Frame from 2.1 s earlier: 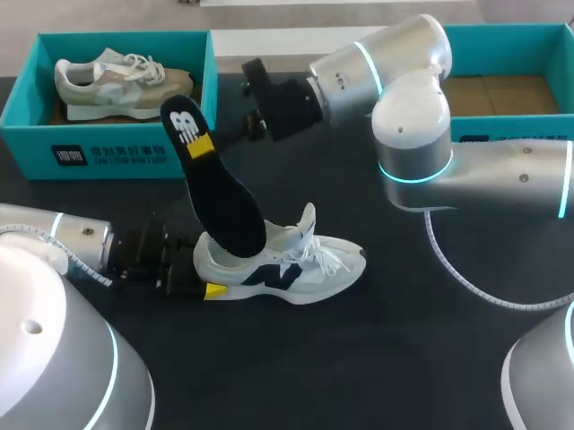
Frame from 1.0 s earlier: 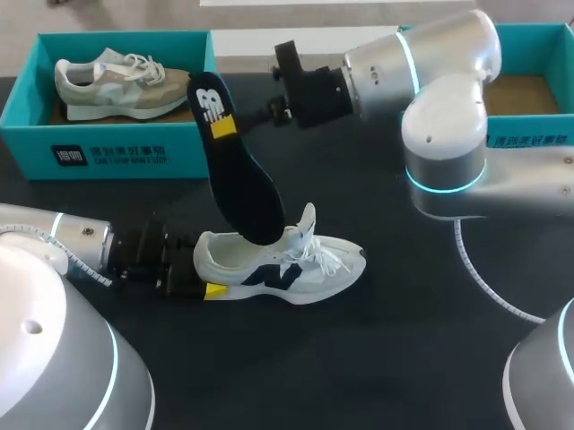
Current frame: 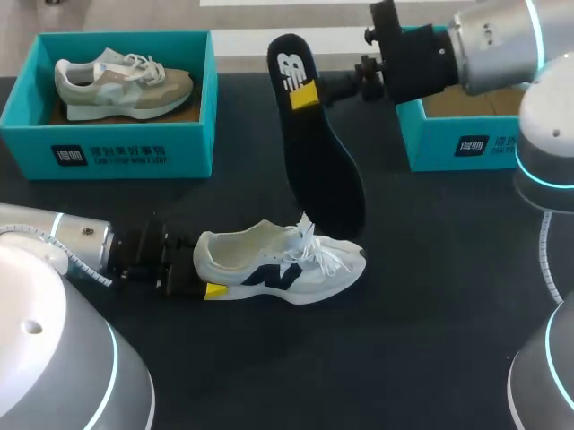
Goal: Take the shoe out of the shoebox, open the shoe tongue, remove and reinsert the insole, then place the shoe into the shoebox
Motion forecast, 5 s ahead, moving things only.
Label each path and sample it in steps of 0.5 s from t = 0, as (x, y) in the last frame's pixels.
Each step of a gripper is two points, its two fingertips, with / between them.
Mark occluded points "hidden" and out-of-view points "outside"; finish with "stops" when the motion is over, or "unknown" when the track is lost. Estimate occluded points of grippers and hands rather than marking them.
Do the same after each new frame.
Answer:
black and blue insole: (317, 143) (330, 143) (338, 147) (347, 152) (349, 162) (349, 168) stops
robot's left gripper: (228, 256)/(226, 291) (228, 256)/(226, 291) (228, 256)/(226, 291) (228, 256)/(226, 291) (228, 256)/(226, 291) (228, 256)/(226, 291) (228, 256)/(225, 292) (220, 249)/(218, 285) (219, 248)/(218, 284) (213, 240)/(209, 277) (210, 231)/(202, 269)
robot's right gripper: (291, 107)/(291, 107) (301, 107)/(302, 108) (325, 97)/(325, 97) (334, 97)/(334, 98) (328, 115)/(329, 116) (329, 121)/(329, 122) stops

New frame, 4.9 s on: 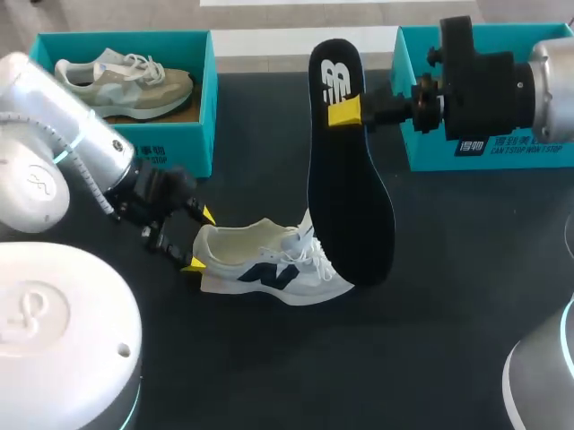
white sneaker with black logo: (279, 262) (279, 262) (279, 262) (279, 262) (279, 262) (279, 262) (279, 262) (274, 262) (263, 251) (261, 250) (266, 248)
robot's left gripper: (210, 231)/(202, 269) (210, 231)/(202, 270) (214, 224)/(209, 263) (215, 225)/(212, 263) (242, 204)/(239, 241) (264, 217)/(262, 241) (271, 235)/(269, 250) (264, 247)/(263, 249) (261, 229)/(259, 230) (263, 230)/(261, 231) (269, 229)/(267, 229)

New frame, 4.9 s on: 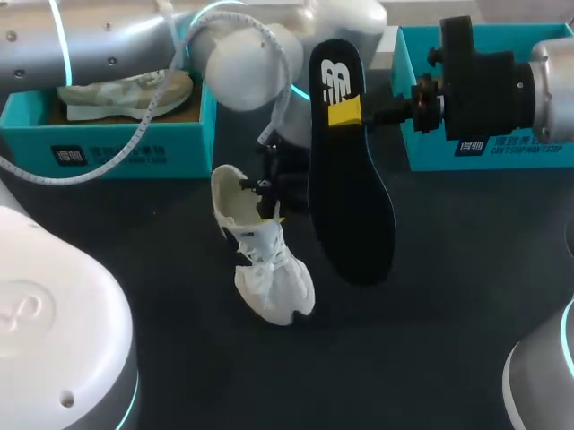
black and blue insole: (349, 168) (349, 168) (349, 168) (349, 168) (349, 168) (352, 163) (356, 157) (403, 142) (386, 116) (369, 112) (356, 99)
white sneaker with black logo: (263, 248) (280, 248) (298, 247) (302, 249) (306, 250) stops
robot's left gripper: (266, 229)/(264, 230) (289, 229)/(286, 229) (304, 231)/(302, 231) (315, 232)/(313, 231) (316, 238)/(313, 238) (343, 218)/(309, 213) (348, 163)/(300, 167) (314, 117)/(264, 129) (279, 97)/(231, 119) (272, 94)/(231, 125) (264, 83)/(236, 123)
robot's right gripper: (329, 122)/(329, 123) (329, 122)/(329, 123) (329, 122)/(329, 123) (329, 122)/(329, 123) (329, 122)/(329, 123) (329, 122)/(329, 123) (340, 109)/(341, 109) (394, 93)/(394, 94) (388, 71)/(388, 72) (376, 72)/(376, 73) (362, 57)/(362, 59)

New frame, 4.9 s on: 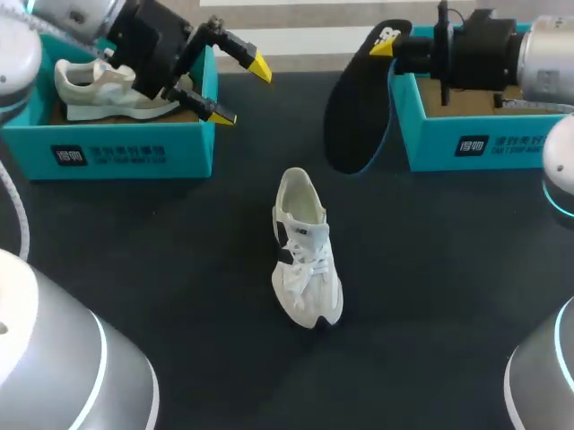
black and blue insole: (363, 99) (326, 97) (307, 101) (291, 104) (280, 105) (262, 109) (254, 111) (254, 115) (255, 116) (258, 115) (260, 113)
robot's left gripper: (267, 84)/(236, 123) (269, 83)/(256, 129) (279, 81)/(278, 124) (293, 94)/(294, 104) (285, 97)/(285, 101) (262, 105)/(262, 108) (256, 105)/(256, 108) (260, 113)/(260, 117) (259, 120)/(259, 124) (261, 114)/(261, 118) (261, 111)/(261, 112)
robot's right gripper: (371, 57)/(371, 58) (329, 55)/(329, 56) (297, 62)/(298, 64) (290, 65)/(290, 67) (299, 58)/(303, 81) (344, 72)/(346, 114) (360, 70)/(362, 113) stops

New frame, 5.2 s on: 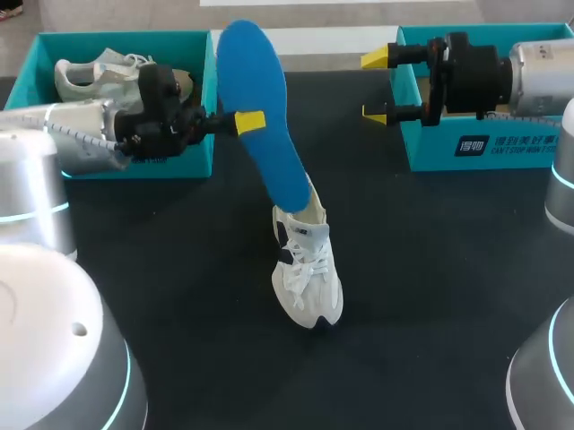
black and blue insole: (261, 113) (262, 134) (263, 155) (268, 166) (274, 175) (277, 180) stops
robot's left gripper: (264, 120)/(264, 121) (264, 130)/(263, 130) (263, 145)/(262, 143) (267, 157)/(267, 155) (274, 163)/(274, 161) stops
robot's right gripper: (360, 70)/(362, 112) (360, 70)/(362, 112) (360, 70)/(362, 112) (342, 85)/(355, 122) (310, 110)/(343, 139) (288, 113)/(333, 137) (271, 117)/(325, 129) (257, 125)/(314, 129) (253, 127)/(311, 126) (258, 118)/(316, 122) (281, 114)/(337, 128)

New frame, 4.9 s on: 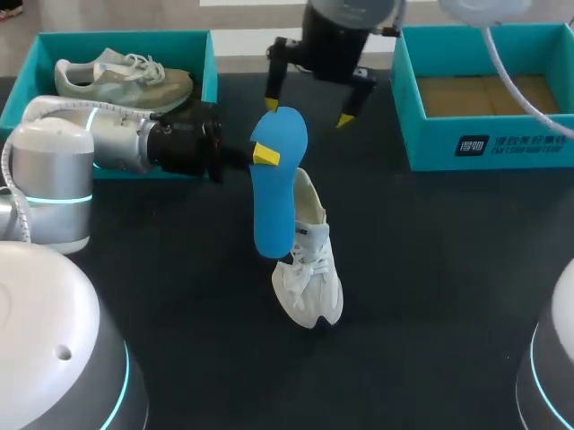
black and blue insole: (277, 180) (277, 180) (277, 180) (277, 180) (277, 180) (277, 178) (274, 168) (267, 142) (260, 125) (259, 129) (257, 133)
robot's left gripper: (278, 165)/(278, 163) (278, 165)/(278, 163) (278, 165)/(278, 163) (278, 165)/(278, 163) (278, 165)/(278, 163) (278, 165)/(278, 163) (276, 162)/(275, 161) (266, 142)/(265, 143) (261, 135)/(261, 137) stops
robot's right gripper: (276, 114)/(332, 126) (295, 120)/(346, 141) (308, 126)/(350, 149) (325, 132)/(352, 161) (340, 135)/(347, 166) stops

